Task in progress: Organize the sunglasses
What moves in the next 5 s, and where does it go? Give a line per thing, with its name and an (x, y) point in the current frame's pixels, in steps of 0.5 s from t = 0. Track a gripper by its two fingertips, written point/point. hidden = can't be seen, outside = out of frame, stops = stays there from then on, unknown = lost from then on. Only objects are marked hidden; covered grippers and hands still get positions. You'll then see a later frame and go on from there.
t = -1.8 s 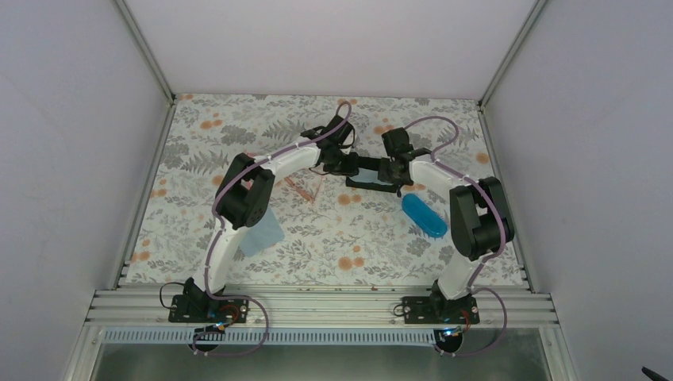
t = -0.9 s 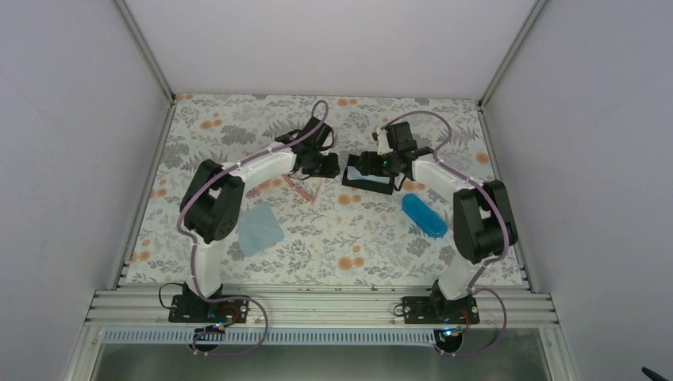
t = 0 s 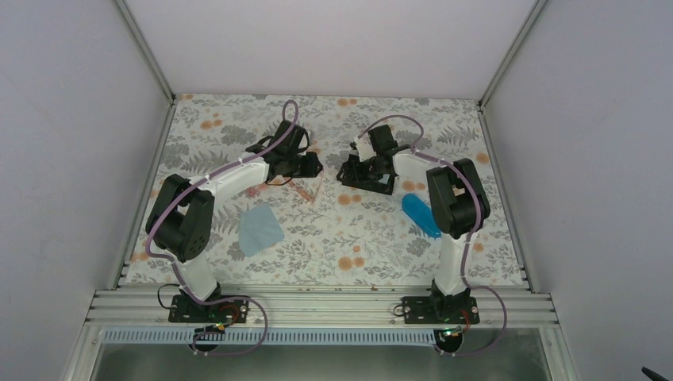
orange sunglasses: (303, 185) (303, 185) (303, 185) (302, 185) (303, 185) (304, 182) hidden hidden (287, 150) (288, 146) (303, 148)
robot's left gripper: (312, 168)/(321, 168) (308, 171)/(318, 171) (278, 168)/(290, 164) (273, 174)/(285, 169) (274, 175)/(285, 169) (269, 164)/(282, 157) (286, 162)/(298, 155) (288, 159)/(295, 153) (290, 156)/(292, 155) (291, 154)/(292, 152) (295, 149)/(296, 148)
robot's right gripper: (337, 178)/(355, 176) (335, 174)/(355, 172) (318, 170)/(336, 169) (315, 186)/(329, 187) (319, 191)/(320, 191) (329, 171)/(330, 171) (322, 158)/(323, 158) (320, 157)/(321, 157) (315, 157)/(316, 158) (304, 158)/(321, 160) (338, 138)/(352, 139)

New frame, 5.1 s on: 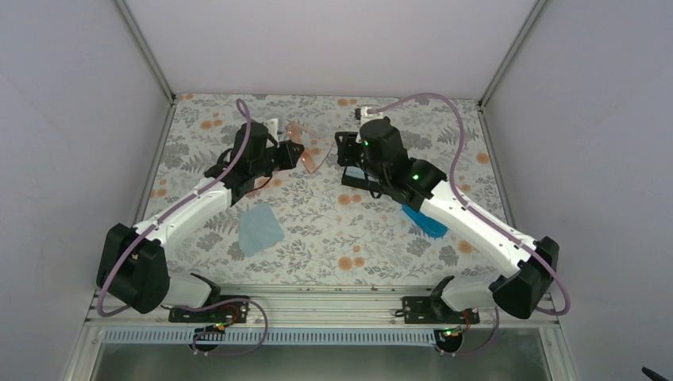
black glasses case: (369, 175) (369, 175) (369, 175) (369, 175) (369, 175) (369, 175) (369, 175) (369, 175) (366, 174) (344, 172) (345, 172)
orange sunglasses: (307, 148) (311, 148) (313, 149) (313, 149) (311, 149) (307, 150) (308, 151) (301, 157) (302, 159) (303, 163) (316, 165)
robot's left gripper: (301, 148)/(302, 147) (309, 148)/(311, 148) (310, 151)/(312, 151) (310, 150)/(311, 151) (301, 149)/(303, 149) (302, 152)/(304, 152) (309, 153)/(310, 153) (300, 158)/(301, 158) (300, 160)/(301, 160) (301, 163)/(302, 163) (313, 164)/(315, 164)
robot's right gripper: (336, 135)/(344, 135) (312, 131)/(315, 131) (311, 137)/(313, 136) (315, 140)/(316, 140) (326, 141)/(329, 141) (334, 169)/(336, 169) (329, 156)/(331, 156) (409, 157)/(417, 161) (393, 180)/(399, 182) (361, 193)/(368, 195) (373, 178)/(383, 180)

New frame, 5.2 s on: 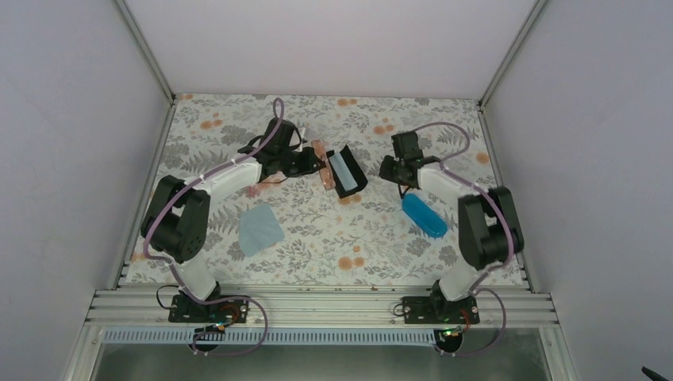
orange sunglasses: (323, 165) (327, 164) (330, 163) (336, 168) (338, 171) hidden hidden hidden (342, 172) stops
robot's left gripper: (321, 165)/(323, 165) (325, 165)/(326, 165) (329, 164)/(330, 164) (334, 170)/(336, 169) (335, 172)/(336, 171) (332, 175)/(333, 174) (332, 177)/(333, 176) (332, 178)/(333, 177) (326, 181)/(338, 173) (300, 162)/(315, 154) (300, 166)/(315, 160)
robot's right gripper: (383, 170)/(392, 173) (366, 177)/(374, 179) (362, 185)/(370, 187) (378, 180)/(387, 182) (338, 178)/(347, 176) (334, 182)/(341, 179) (332, 184)/(339, 181) (334, 183)/(336, 183) (338, 180)/(339, 180) (348, 172)/(349, 172) (343, 173)/(344, 173)

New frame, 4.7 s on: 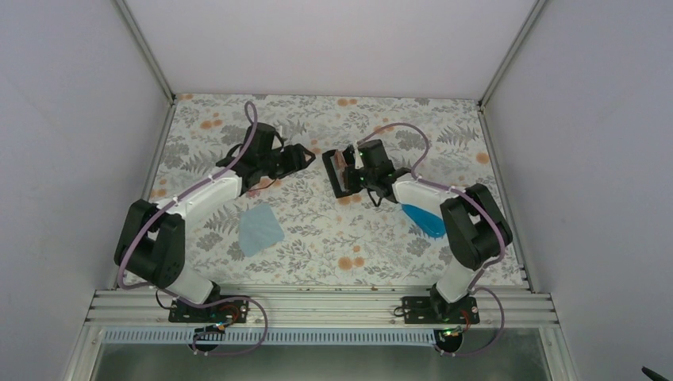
robot's left gripper: (299, 163)/(314, 156) (302, 168)/(316, 162) (305, 176)/(319, 170) (310, 180)/(323, 174) (316, 178)/(326, 173) (321, 179)/(329, 175) stops
robot's right gripper: (344, 174)/(345, 174) (342, 173)/(343, 172) (340, 175)/(342, 175) (340, 174)/(349, 174) (343, 169)/(347, 168) (342, 169)/(346, 168) (340, 170)/(342, 170) (339, 170)/(341, 169) (362, 153)/(367, 153) (355, 169)/(362, 170) (341, 175)/(354, 175)

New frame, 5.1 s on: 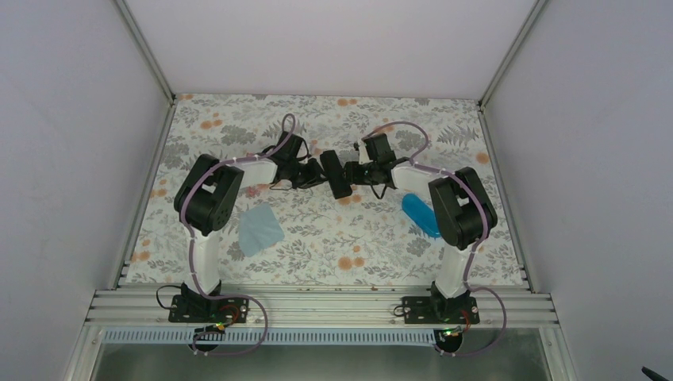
black glasses case: (335, 174) (335, 174) (335, 174) (337, 173) (341, 172) hidden hidden hidden (370, 155) stops
blue glasses case: (424, 216) (424, 216) (424, 216) (424, 216) (424, 216) (424, 216) (420, 216) (416, 217) (412, 217) (408, 216) (404, 216)
robot's left gripper: (323, 181)/(329, 178) (308, 160)/(314, 158) (293, 164)/(301, 162) (292, 166)/(300, 164) (293, 168)/(300, 165) (293, 168)/(302, 166) (285, 164)/(301, 160) (277, 153)/(303, 152) (285, 154)/(309, 155) stops
robot's right gripper: (340, 175)/(353, 176) (335, 177)/(348, 176) (328, 183)/(350, 180) (331, 188)/(350, 184) (348, 178)/(365, 176) (360, 166)/(382, 167) (386, 156)/(416, 166) (416, 195)/(441, 214) (394, 203)/(418, 219) (394, 206)/(420, 218) (389, 205)/(416, 214)

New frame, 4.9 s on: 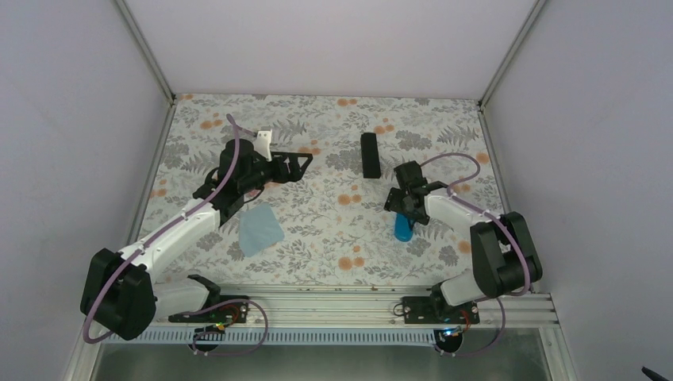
blue glasses case: (405, 216) (403, 216) (385, 200) (352, 176) (326, 158) (327, 158) (328, 158) (328, 159) (330, 162) (334, 168) (344, 179)
robot's left gripper: (287, 154)/(311, 156) (286, 154)/(310, 155) (289, 157)/(312, 157) (308, 160)/(320, 158) (319, 154)/(319, 157) (320, 154)/(319, 156) (319, 157)/(321, 157) (319, 155)/(323, 152) (305, 160)/(317, 156) (294, 174)/(310, 169) (299, 184)/(315, 180)
robot's right gripper: (391, 204)/(417, 214) (392, 217)/(414, 223) (379, 205)/(396, 209) (333, 166)/(341, 166) (317, 169)/(319, 164) (318, 166)/(324, 160) (336, 165)/(351, 161) (341, 177)/(348, 174) (347, 177)/(350, 176) (351, 180)/(355, 179) (365, 188)/(370, 188)

